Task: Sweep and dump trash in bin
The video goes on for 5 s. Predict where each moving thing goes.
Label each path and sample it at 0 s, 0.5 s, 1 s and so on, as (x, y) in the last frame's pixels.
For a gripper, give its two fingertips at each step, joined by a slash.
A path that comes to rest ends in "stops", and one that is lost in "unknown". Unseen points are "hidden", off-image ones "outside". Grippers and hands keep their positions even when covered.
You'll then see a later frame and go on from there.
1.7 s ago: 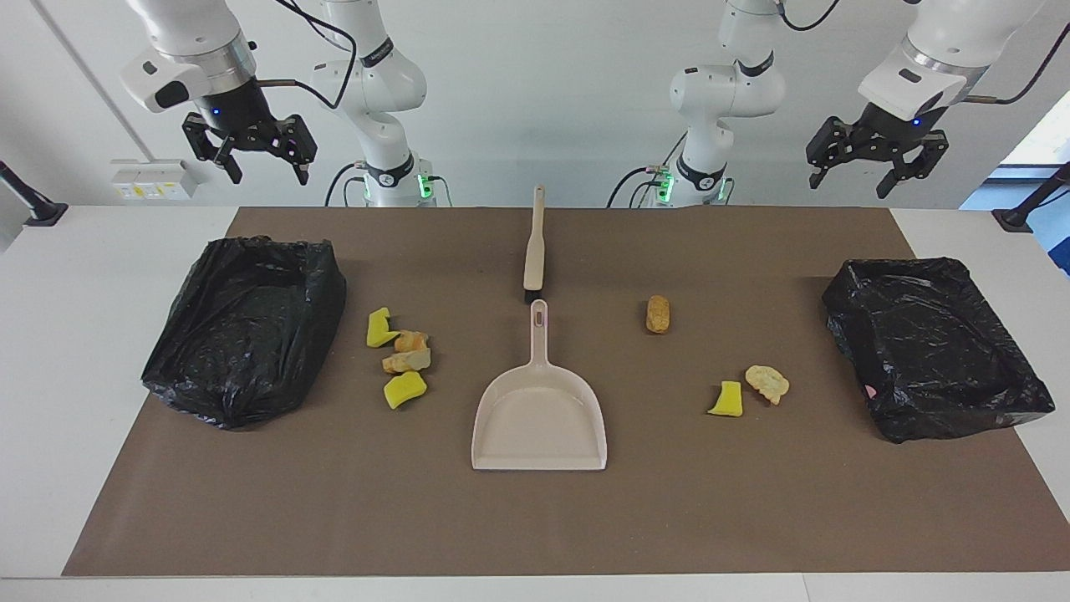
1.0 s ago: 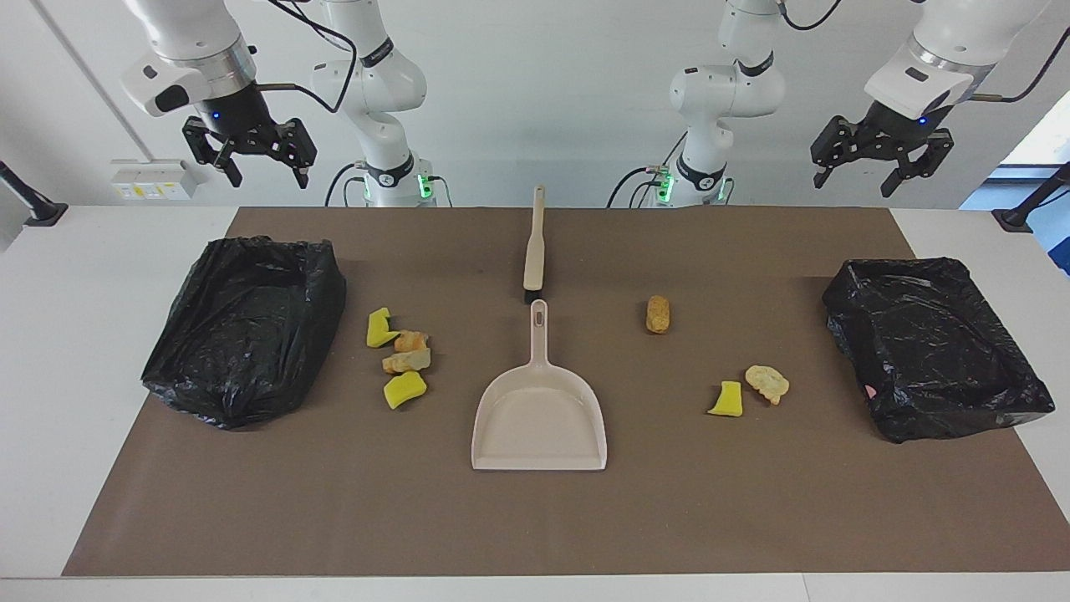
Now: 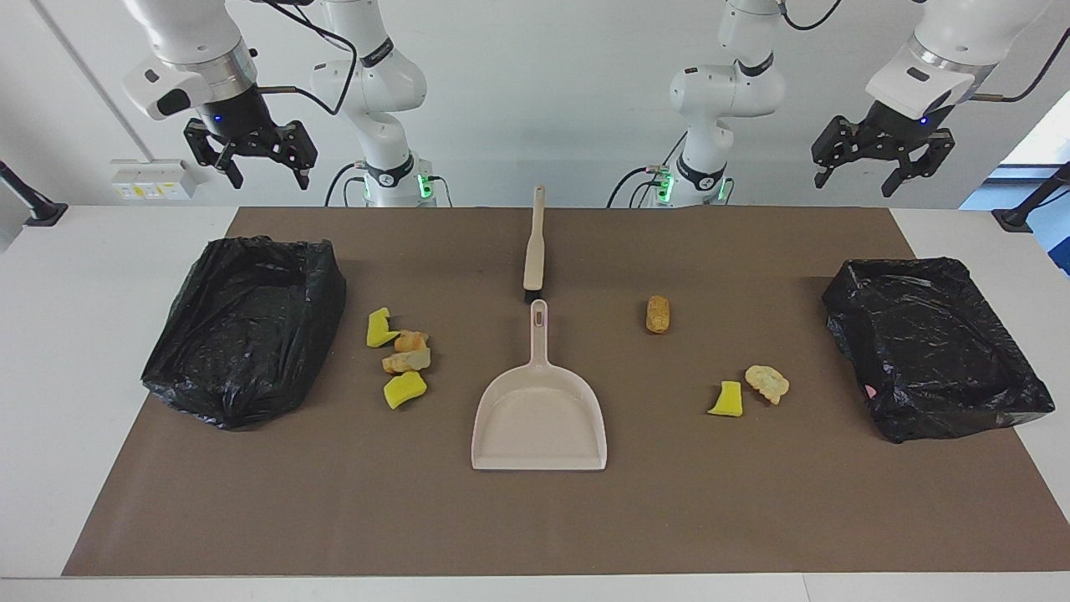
beige hand brush: (535, 251) (535, 251) (535, 251) (535, 251) (535, 251) (535, 251) (535, 251) (538, 251) (563, 254) (614, 261) (681, 289)
robot's left gripper: (823, 184)/(885, 191) (822, 184)/(885, 191) (762, 187)/(822, 199) (629, 209)/(678, 220) (554, 223)/(596, 231) (528, 226)/(567, 234) (522, 224)/(559, 230) (536, 231)/(547, 233) (558, 231)/(569, 232) (609, 229)/(620, 231) (678, 252)/(691, 253)
robot's right gripper: (242, 184)/(303, 185) (242, 184)/(303, 185) (242, 184)/(303, 186) (243, 185)/(304, 186) (268, 216)/(328, 218) (301, 248)/(360, 249) (407, 321)/(460, 322) (485, 331)/(534, 331) (511, 341)/(557, 341) (523, 342)/(551, 342) (524, 334)/(539, 333)

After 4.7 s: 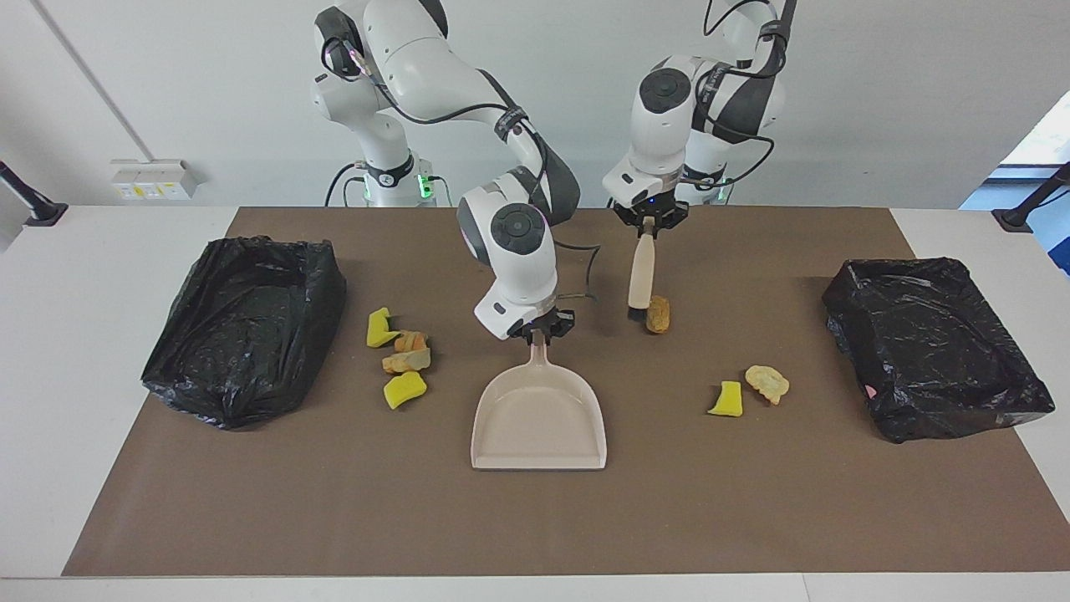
beige dustpan: (538, 411) (540, 388) (542, 360) (546, 332) stops
beige hand brush: (642, 264) (715, 311) (775, 350) (807, 376) (769, 384) (708, 365) (635, 333) (612, 300) (613, 268) (634, 262) (683, 284)
yellow sponge piece: (727, 400) (727, 400) (727, 400) (727, 400) (722, 398) (677, 385) (612, 354) (592, 327) (594, 304) (620, 299) (673, 329)
ridged pastry piece: (767, 383) (767, 383) (767, 383) (767, 383) (737, 377) (682, 354) (623, 324) (589, 311) (566, 306) stops
robot's left gripper: (639, 235)/(651, 236) (708, 271)/(721, 272) (780, 329)/(794, 329) (802, 350)/(815, 350) (759, 353)/(772, 354) (708, 335)/(720, 337) (633, 303)/(644, 307) (593, 280)/(604, 284) (605, 238)/(616, 242) (624, 226)/(635, 228) (673, 259)/(684, 259)
robot's right gripper: (530, 341)/(546, 341) (516, 325)/(532, 321) (481, 305)/(494, 294) (476, 300)/(484, 287) (487, 301)/(493, 288) stops

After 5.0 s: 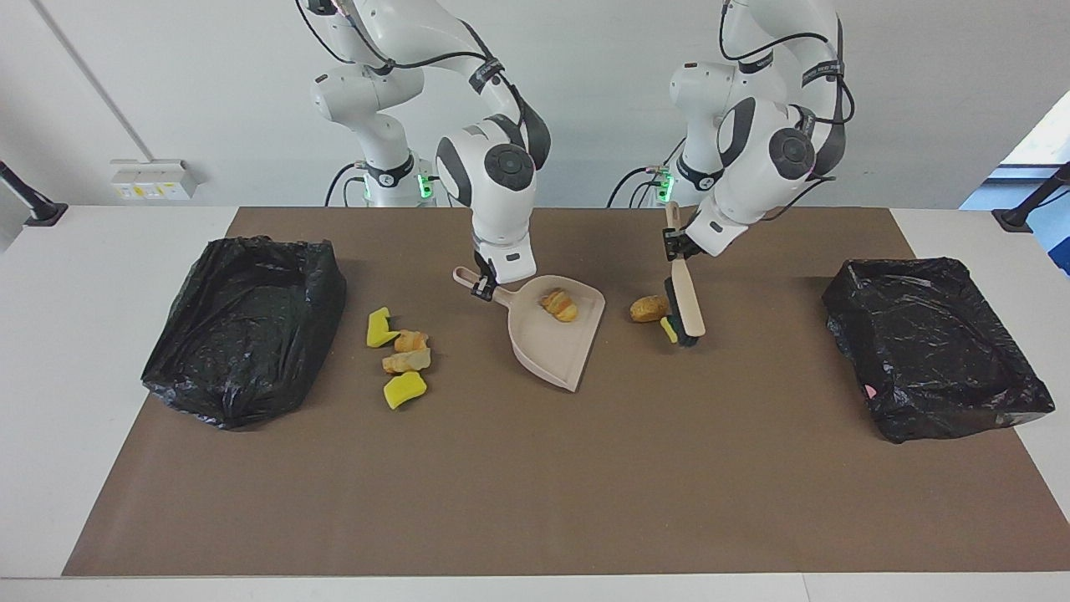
beige dustpan: (547, 324) (547, 324) (547, 324) (547, 324) (547, 324) (547, 324) (547, 324) (542, 326) (530, 329) (451, 329) (330, 327)
beige hand brush: (682, 284) (687, 284) (639, 288) (574, 284) (556, 289) (559, 292) (561, 284) (572, 265) (602, 253) (585, 229) (573, 224)
brown nugget: (649, 308) (649, 308) (616, 313) (549, 333) (537, 334) (535, 334) (535, 334) (530, 336) (517, 340) (436, 340) (314, 337)
yellow sponge piece: (672, 329) (682, 328) (659, 323) (591, 314) (571, 317) hidden hidden (573, 336) (563, 339) (487, 339) (367, 338)
ridged pastry piece: (558, 304) (558, 304) (558, 304) (555, 304) (555, 304) hidden hidden (551, 305) (542, 307) (469, 305) (361, 303)
robot's left gripper: (670, 258)/(680, 258) (675, 259)/(685, 258) (627, 264)/(638, 264) (566, 253)/(577, 255) (545, 259)/(556, 261) (547, 263)/(558, 264) (550, 252)/(560, 255) (556, 227)/(566, 230) (599, 224)/(610, 226) (577, 199)/(587, 199) (559, 200)/(569, 200)
robot's right gripper: (487, 298)/(493, 287) (487, 298)/(493, 287) (486, 298)/(492, 287) (486, 299)/(492, 287) (486, 299)/(492, 287) (486, 299)/(492, 287) (486, 299)/(492, 287) (486, 299)/(492, 287) (472, 303)/(478, 291) (379, 300)/(387, 287) (259, 294)/(271, 281)

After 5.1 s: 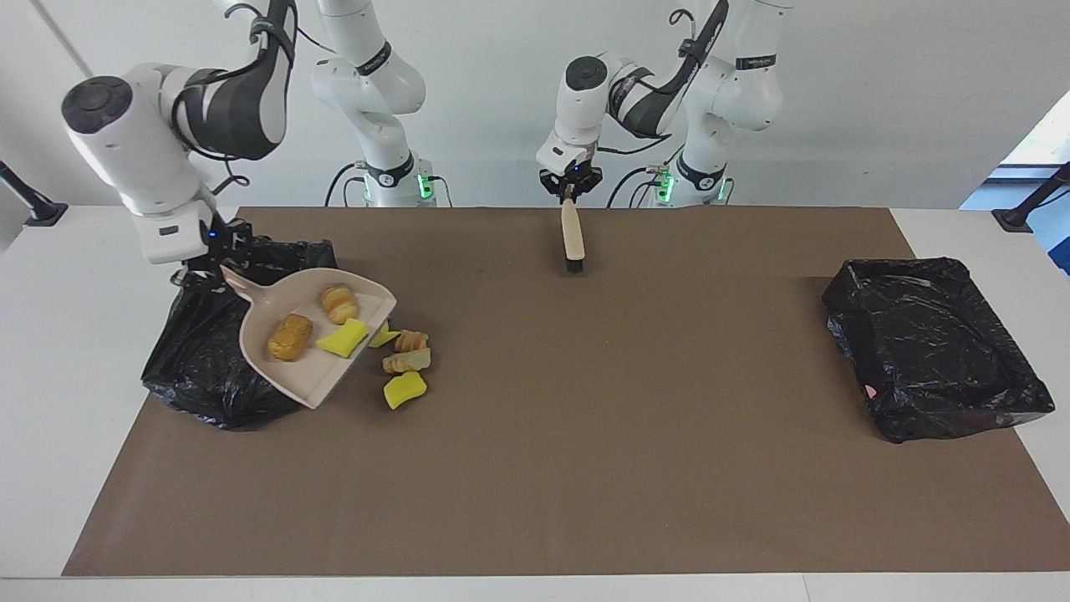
beige dustpan: (306, 326) (200, 306) (170, 297) (166, 294) (163, 284) (205, 286) (314, 315) (434, 351) (532, 383) (582, 404) (587, 403)
brown nugget: (289, 336) (185, 315) (190, 319) (241, 345) (251, 355) stops
yellow sponge piece: (343, 338) (239, 317) (225, 310) (240, 322) (224, 336) (214, 339) stops
ridged pastry piece: (339, 303) (237, 286) (213, 279) (247, 284) (279, 288) stops
robot's left gripper: (559, 202)/(570, 201) (559, 204)/(570, 203) (559, 208)/(569, 207) (556, 211)/(574, 212) (579, 223)/(623, 225) (655, 207)/(708, 211) (729, 173)/(786, 177) (748, 179)/(806, 184) (765, 175)/(825, 182) (778, 177)/(838, 184) (779, 178)/(840, 185)
robot's right gripper: (232, 292)/(245, 279) (107, 263)/(122, 251) (76, 260)/(88, 247) (71, 259)/(81, 245) (65, 245)/(76, 230) (108, 214)/(128, 204) (275, 234)/(295, 230) (414, 269)/(432, 268) (529, 306)/(545, 307) (575, 330)/(591, 331) (575, 333)/(598, 334)

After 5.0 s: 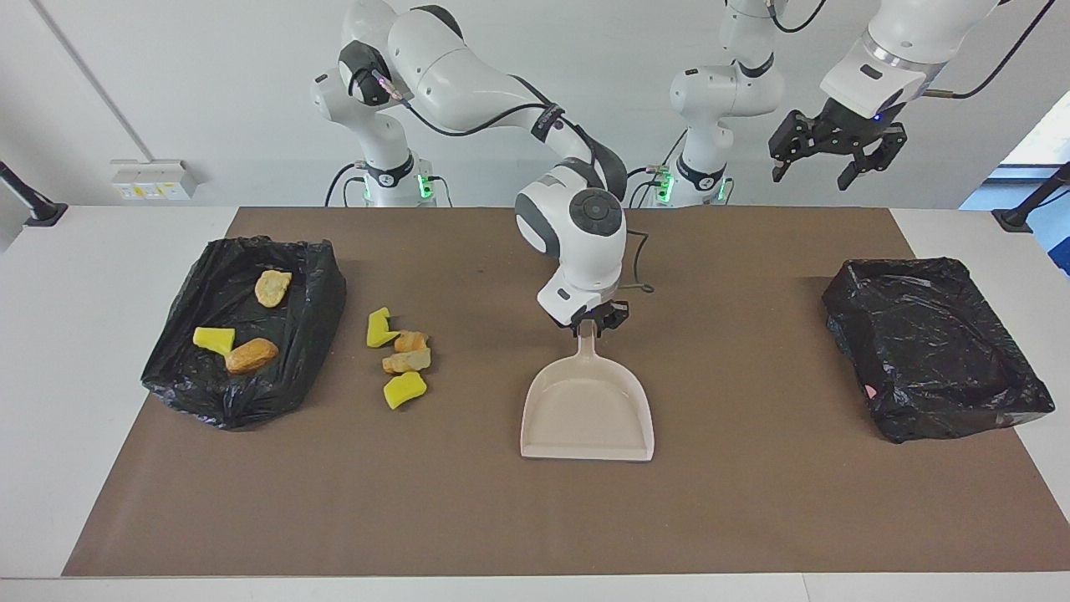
beige dustpan: (587, 403) (587, 403) (587, 403) (587, 403) (587, 403) (587, 403) (587, 403) (594, 400) (602, 385) (588, 366) (571, 350)
beige hand brush: hidden hidden (567, 231) (567, 231) (567, 231) (567, 231) (564, 231) (526, 232) (451, 247) (384, 277) (359, 297)
robot's left gripper: (780, 178)/(841, 184) (784, 183)/(846, 190) (744, 231)/(805, 241) (650, 291)/(705, 303) (571, 326)/(620, 334) (564, 342)/(610, 348) (576, 348)/(605, 351) (592, 348)/(607, 350) (631, 334)/(645, 342) (635, 335)/(641, 347) (620, 328)/(623, 341)
robot's right gripper: (576, 334)/(597, 334) (559, 288)/(606, 289) (549, 204)/(593, 204) (543, 185)/(583, 185) (548, 189)/(585, 189) (559, 192)/(575, 191) (562, 194)/(572, 194) (530, 189)/(541, 189) (449, 204)/(461, 205) (359, 235)/(371, 236) (342, 253)/(354, 253)

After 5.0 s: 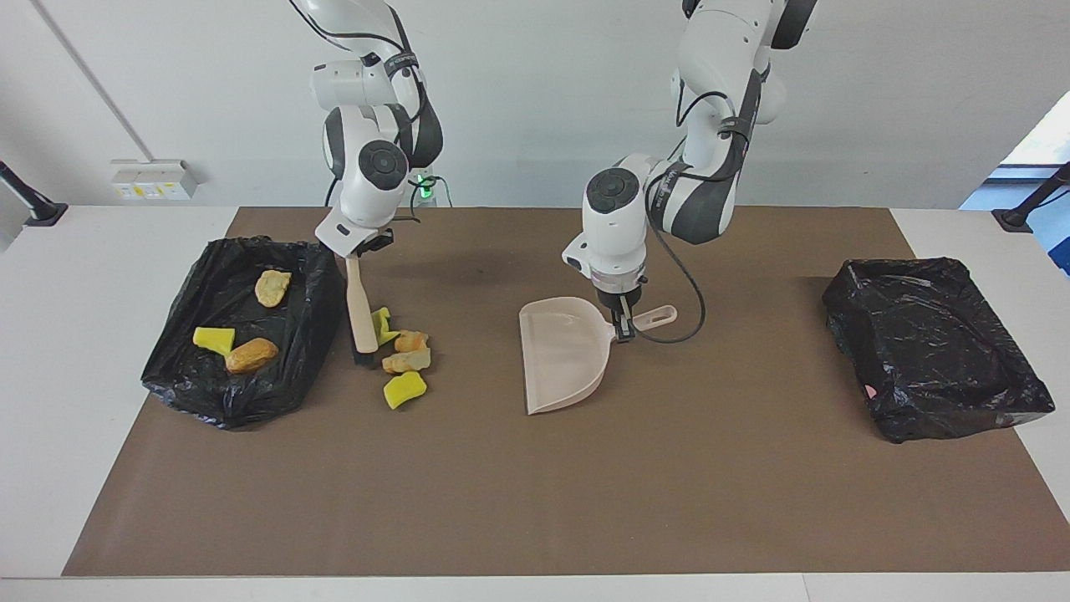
beige hand brush: (358, 298) (424, 303) (488, 298) (475, 282) (450, 268) (379, 308) (410, 329) (441, 316) (446, 300) (418, 305) (388, 316)
yellow and green sponge piece: (380, 328) (438, 326) (501, 318) (490, 311) (467, 306) (399, 349) (393, 363) (445, 353) (488, 349) (509, 344) (512, 343)
orange pastry piece: (410, 341) (456, 349) (516, 346) (538, 344) stops
pale bread chunk: (406, 360) (446, 375) (456, 380) (456, 380) (456, 380) (456, 380) (456, 380) (465, 379) (472, 378) stops
yellow sponge piece: (405, 388) (410, 388) (401, 375) (401, 375) (401, 375) (401, 375) (401, 375) (410, 369) (431, 363) stops
robot's right gripper: (343, 254)/(356, 254) (408, 262)/(419, 261) (477, 254)/(488, 252) (515, 237)/(526, 236) (445, 219)/(458, 218) (364, 264)/(377, 263) (398, 284)/(410, 282) (455, 266)/(466, 263) (448, 237)/(460, 234) (387, 253)/(400, 251) (388, 266)/(400, 265)

